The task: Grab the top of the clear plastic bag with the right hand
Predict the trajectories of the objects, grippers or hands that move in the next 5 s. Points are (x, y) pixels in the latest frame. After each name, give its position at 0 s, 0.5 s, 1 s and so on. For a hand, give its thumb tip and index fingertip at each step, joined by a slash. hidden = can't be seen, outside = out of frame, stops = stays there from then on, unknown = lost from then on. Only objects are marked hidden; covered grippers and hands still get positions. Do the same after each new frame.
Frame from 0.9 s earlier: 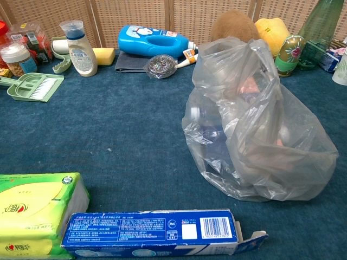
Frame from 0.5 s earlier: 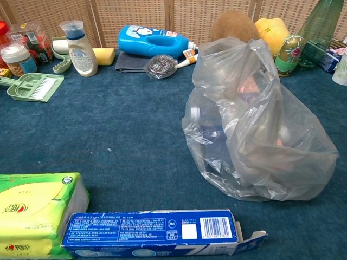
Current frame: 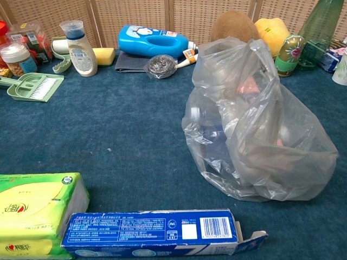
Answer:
clear plastic bag with items: (254, 126) (254, 126) (254, 126) (253, 128) (252, 131) (249, 133) (247, 125) (248, 109) (252, 105) (252, 89) (259, 70)
five-fingered robot hand: outside outside (299, 54)/(277, 82) (262, 39)/(235, 88) (218, 19)/(196, 79) (186, 21)/(173, 85) (165, 15)/(153, 55) (172, 0)/(151, 0) (195, 0)/(172, 0) outside outside

